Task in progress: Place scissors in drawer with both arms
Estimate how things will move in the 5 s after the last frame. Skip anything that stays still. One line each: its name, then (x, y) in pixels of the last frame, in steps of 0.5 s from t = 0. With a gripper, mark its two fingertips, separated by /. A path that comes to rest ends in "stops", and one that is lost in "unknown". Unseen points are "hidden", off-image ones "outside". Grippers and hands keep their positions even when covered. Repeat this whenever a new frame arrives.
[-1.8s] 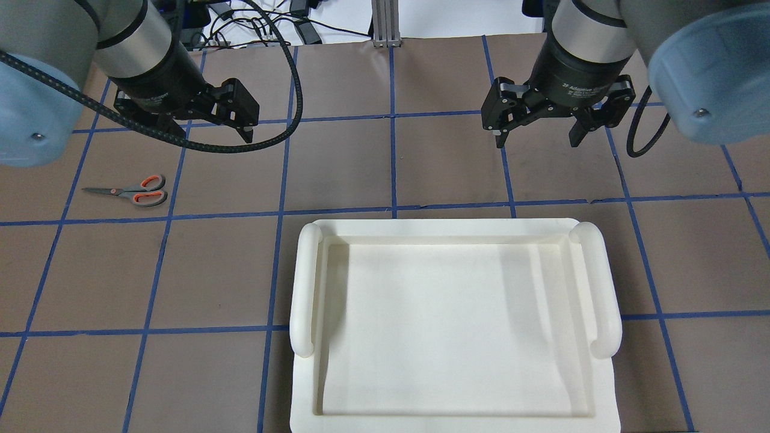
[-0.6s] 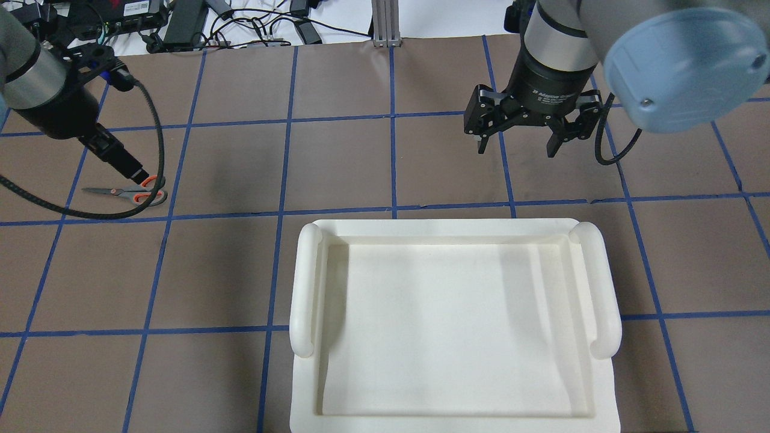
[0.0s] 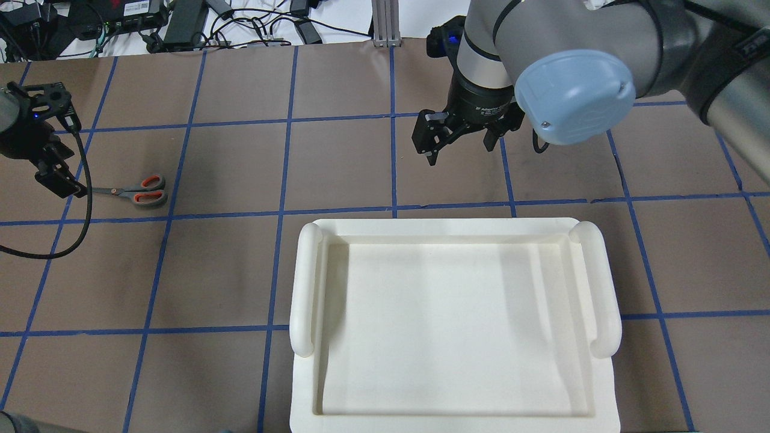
robot's left gripper: (73, 160)/(87, 195) (93, 175)/(92, 210) (113, 180)/(107, 212) (125, 181)/(117, 208) (130, 180)/(122, 208) (132, 187)/(126, 208) (132, 191)/(128, 205) (129, 185)/(126, 197) (127, 184)/(127, 184) (131, 184)/(128, 193) (134, 177)/(126, 203)
robot's right gripper: (433, 161)/(486, 148) (430, 185)/(458, 152) (416, 200)/(435, 164) (433, 199)/(440, 166) (444, 211)/(441, 181) (444, 221)/(437, 193) (437, 230)/(429, 203) (436, 240)/(428, 212) (436, 241)/(429, 214) (436, 243)/(429, 216) (437, 244)/(431, 220)

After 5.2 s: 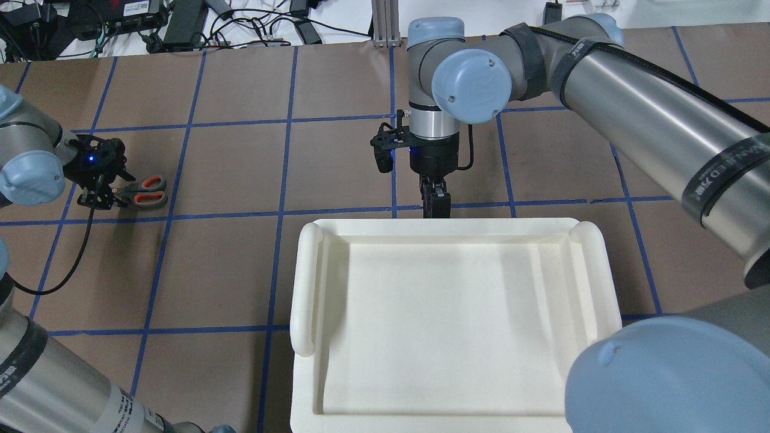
orange and grey handled scissors: (130, 191) (130, 191) (130, 191) (128, 185) (127, 173) (134, 163) (145, 156) (156, 152) (163, 151) (172, 148) (178, 146)
wooden drawer with white handle: hidden hidden hidden hidden hidden hidden (428, 267) (428, 259) (428, 252) (428, 246) (428, 240)
cabinet with white tray top: (455, 326) (455, 326) (454, 323) (451, 309) (448, 297) (448, 302) (451, 315) stops
robot's left gripper: (134, 181)/(127, 205) (132, 183)/(127, 203) (132, 188)/(129, 199) (128, 183)/(125, 194) (128, 167)/(125, 179) (134, 158)/(130, 171) (144, 152)/(140, 164) (156, 148)/(151, 161) (162, 148)/(158, 161) (168, 145)/(164, 158) (174, 142)/(170, 155)
robot's right gripper: (437, 244)/(431, 221) (436, 240)/(430, 217) (434, 230)/(428, 208) (430, 221)/(425, 199) (428, 214)/(423, 192) (427, 207)/(421, 184) (426, 197)/(421, 175) (425, 187)/(420, 164) (427, 182)/(421, 159) (427, 176)/(422, 153) (425, 171)/(420, 148)

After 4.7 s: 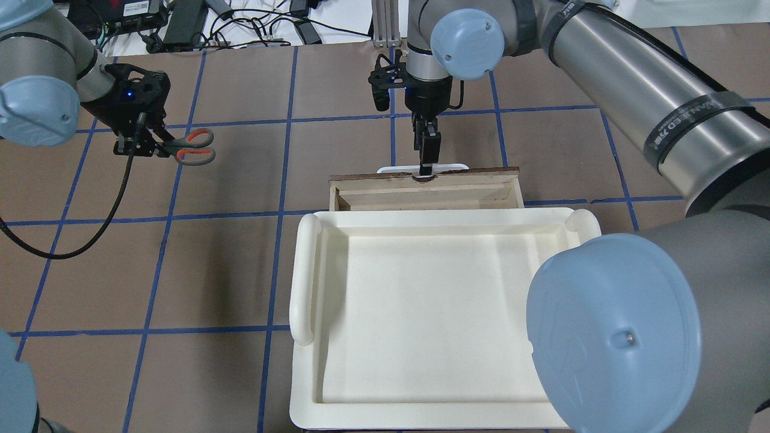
orange and grey handled scissors: (177, 147) (179, 146) (179, 146) (179, 146) (189, 144) (214, 139) (245, 136) (301, 148) (356, 165) (391, 185) (418, 204)
robot's left gripper: (172, 143)/(168, 156) (175, 142)/(171, 155) (175, 142)/(172, 154) (175, 141)/(171, 154) (175, 141)/(171, 154) (196, 137)/(193, 150) (242, 134)/(242, 148) (293, 145)/(295, 158) (349, 165)/(352, 179) (385, 185)/(390, 200) (402, 203)/(406, 218)
robot's right gripper: (426, 174)/(421, 151) (424, 169)/(419, 146) (424, 165)/(419, 141) (431, 163)/(425, 137) (433, 160)/(427, 131) (435, 140)/(429, 107) (459, 122)/(453, 81) (492, 124)/(504, 77) (500, 130)/(538, 89) (501, 122)/(561, 96) (514, 111)/(583, 95)

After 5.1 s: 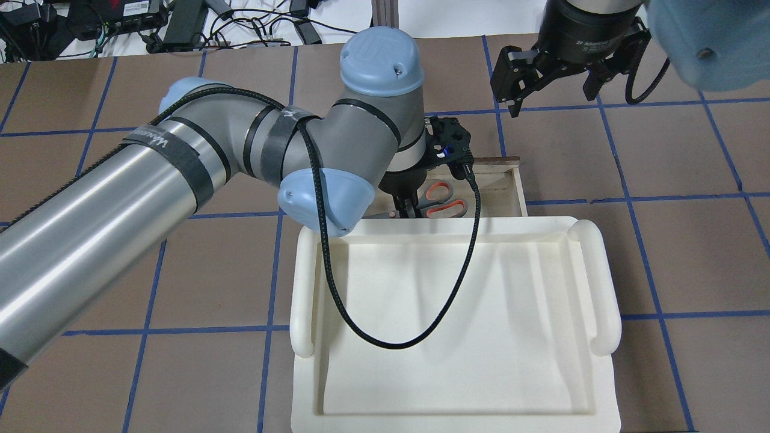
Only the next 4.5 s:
orange and grey handled scissors: (422, 208) (430, 215) (434, 222) stops
robot's left gripper: (405, 207)/(409, 222) (415, 218)/(419, 232) (419, 220)/(423, 236) (406, 191)/(416, 225) (333, 129)/(348, 159) (228, 101)/(252, 124) (178, 109)/(225, 119) (165, 127)/(227, 127) stops
robot's right gripper: (515, 110)/(585, 95) (510, 110)/(579, 96) (523, 102)/(591, 90) (535, 106)/(602, 98) (535, 116)/(601, 108) (532, 116)/(597, 110) (526, 120)/(591, 114) stops

